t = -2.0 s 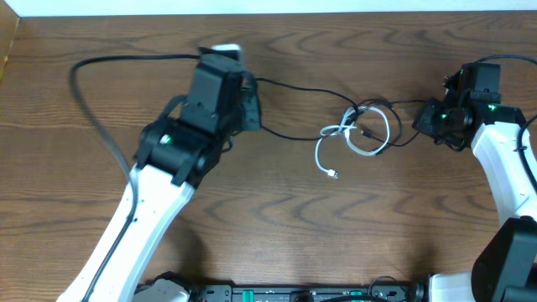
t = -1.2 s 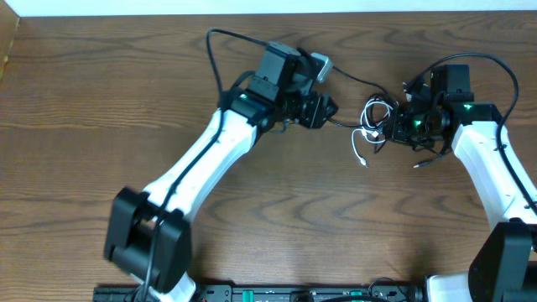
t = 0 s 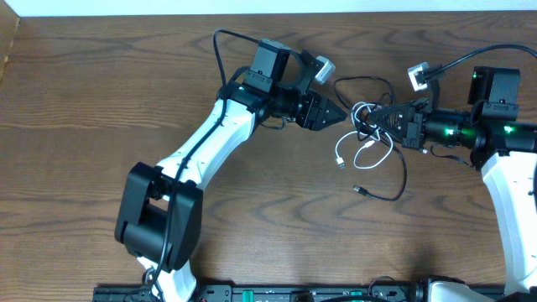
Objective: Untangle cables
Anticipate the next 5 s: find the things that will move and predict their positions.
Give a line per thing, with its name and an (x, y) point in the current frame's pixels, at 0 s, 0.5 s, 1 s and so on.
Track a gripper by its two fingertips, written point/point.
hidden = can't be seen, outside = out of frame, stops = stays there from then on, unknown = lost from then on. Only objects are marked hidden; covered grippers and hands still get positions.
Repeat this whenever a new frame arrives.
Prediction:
white cable: (365, 137) (356, 144) (361, 143) (359, 137) (355, 136) (351, 128) (352, 116) (359, 105) (353, 97) (358, 169) (362, 187)
black cable: (378, 134) (376, 140) (380, 140) (377, 136) (375, 133) (357, 125) (359, 120) (361, 124) (368, 128) (353, 155) (349, 162)
robot's left gripper: (334, 107)/(347, 118) (361, 112)/(373, 125) (365, 114)/(375, 125) (361, 109)/(367, 114) (353, 111)/(354, 112) (335, 85)/(336, 86) (320, 64)/(321, 65) (309, 52)/(311, 53) (286, 50)/(288, 53) (205, 39)/(208, 41) (276, 57)/(279, 58)
robot's right gripper: (370, 116)/(370, 116) (370, 116)/(370, 116) (370, 116)/(370, 116) (370, 117)/(370, 117) (382, 116)/(382, 116) (421, 121)/(421, 121) (411, 138)/(411, 138) (404, 147)/(404, 147) (413, 148)/(413, 148) (415, 150)/(415, 150) (395, 142)/(419, 151)

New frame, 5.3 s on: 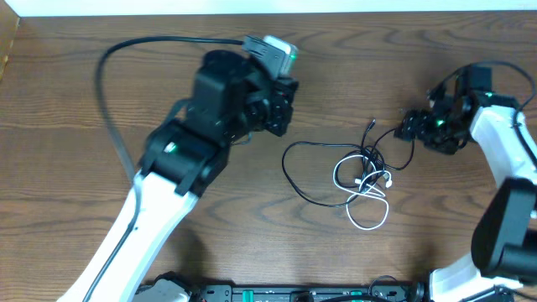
white cable: (363, 187) (363, 187) (363, 187) (363, 188) (364, 189) (362, 188) (358, 185) (318, 137) (312, 123) (310, 125) (308, 125)
black cable: (349, 163) (349, 163) (349, 163) (350, 164) (351, 165) (350, 164) (349, 161) (309, 131) (300, 124) stops
robot's left gripper: (301, 84)/(302, 85) (338, 153)/(346, 159) (367, 157)/(377, 166) (365, 159)/(377, 166) (372, 162)/(382, 168) (370, 166)/(380, 172) (367, 162)/(368, 162) (328, 86)/(329, 86) (317, 81)/(319, 81) (320, 87)/(321, 87) (318, 88)/(319, 88)
robot's right gripper: (397, 131)/(424, 140) (407, 115)/(436, 122) (407, 115)/(436, 123) (406, 116)/(436, 123) (406, 116)/(436, 124) (406, 116)/(436, 124) (403, 116)/(432, 124) (356, 107)/(377, 106) (323, 110)/(347, 101) (323, 127)/(341, 107) (323, 117)/(324, 115)

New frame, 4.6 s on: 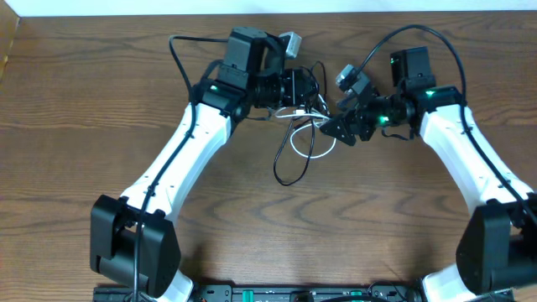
white cable: (309, 126) (307, 125) (355, 103) (361, 105) (294, 133) (283, 127) (288, 124) (291, 138) (284, 137) (287, 141) (299, 136)
black cable: (300, 122) (296, 123) (299, 133) (310, 131) (294, 129) (286, 130) (286, 127) (286, 135) (280, 133) stops
robot's left gripper: (318, 87)/(319, 87) (317, 87)/(318, 87) (300, 94)/(301, 94) (284, 101)/(285, 101) (263, 103)/(264, 103) (278, 95)/(279, 95) (295, 75)/(296, 75) (298, 77)/(299, 78) (298, 77)/(299, 78) (298, 78)/(299, 78) (271, 81)/(273, 81)
robot's right gripper: (321, 128)/(335, 109) (325, 115)/(325, 115) (410, 75)/(410, 75) (479, 68)/(479, 68) (526, 73)/(526, 73) (500, 73)/(511, 77) (406, 82)/(428, 79) (342, 102)/(361, 89) (323, 130)/(335, 113) (303, 136)/(305, 124) (324, 108)/(324, 108)

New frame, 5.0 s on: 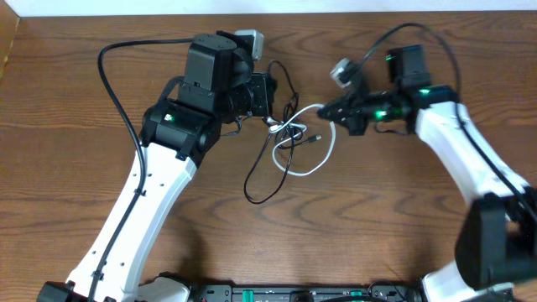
white cable: (300, 136) (285, 143) (279, 144) (288, 138) (282, 149) (281, 149) (280, 146) (271, 149) (275, 145) (274, 138) (334, 134)
black cable: (280, 134) (268, 147) (260, 152) (273, 135) (276, 130) (275, 132) (275, 131) (267, 135) (271, 127) (271, 116) (316, 108)
robot's left gripper: (274, 81)/(275, 81) (257, 87)/(259, 87) (262, 92)/(264, 92) (290, 76)/(292, 76) (285, 68)/(287, 68) (285, 69)/(287, 70) (285, 70)/(286, 71) (285, 70)/(286, 71) (285, 70)/(286, 71) (281, 72)/(282, 72) (257, 76)/(282, 78)
robot's right gripper: (320, 111)/(320, 111) (399, 83)/(399, 83) (420, 86)/(420, 86) (374, 91)/(388, 82) (328, 116)/(338, 99) (308, 128)/(312, 109) (294, 131)/(297, 115) (287, 139)/(288, 126) (281, 136)/(283, 125) (285, 120)/(285, 120) (349, 115)/(349, 115)

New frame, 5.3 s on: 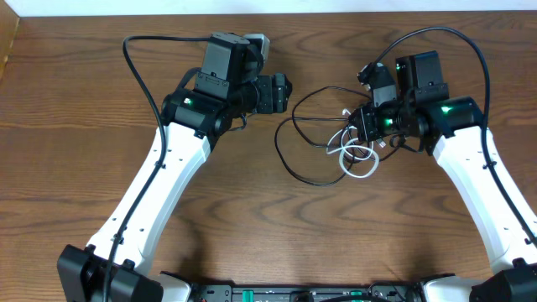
white cable: (355, 149) (368, 116) (399, 99) (403, 97) (394, 99) (378, 88) (357, 74) (336, 63) (318, 58) (319, 85) (324, 107)
black cable: (335, 137) (336, 137) (339, 137) (340, 138) (343, 137) (329, 135) (315, 141) (308, 151) (302, 161) (300, 167) (300, 167)
robot's left gripper: (261, 84)/(293, 86) (270, 88)/(301, 94) (319, 108)/(337, 129) (362, 130)/(372, 149) (364, 133)/(365, 134) (346, 72)/(347, 73) (346, 33)/(347, 34) outside outside (318, 35)/(320, 36) (330, 67)/(331, 68)
robot's right gripper: (350, 119)/(350, 119) (397, 48)/(397, 48) (463, 28)/(463, 28) (457, 35)/(457, 35) (455, 41)/(455, 41) (451, 50)/(451, 50) (402, 79)/(402, 79) (365, 90)/(392, 92) (363, 90)/(389, 88) (363, 75)/(384, 60) (356, 94)/(359, 65)

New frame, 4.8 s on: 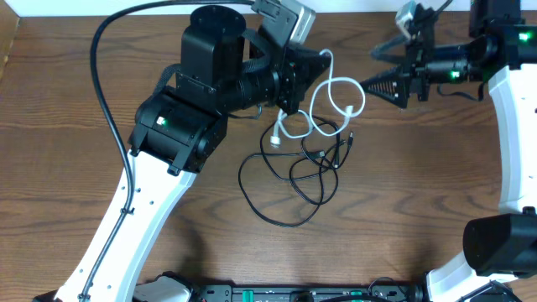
white cable: (321, 105) (327, 110) (332, 114) (350, 104) (417, 34) (530, 52) (518, 30) (516, 38) (520, 69) (517, 77) (517, 77)
robot's left gripper: (330, 57)/(331, 58) (333, 71)/(335, 72) (340, 81)/(341, 82) (349, 87)/(353, 90) (343, 81)/(359, 97) (343, 81)/(359, 96) (338, 75)/(355, 89) (334, 70)/(352, 85) (334, 70)/(352, 84) (309, 88)/(331, 100) (289, 106)/(307, 109)
robot's right gripper: (360, 86)/(370, 58) (344, 96)/(344, 70) (334, 88)/(334, 71) (335, 65)/(335, 65) outside outside outside outside outside outside (408, 44)/(439, 53)

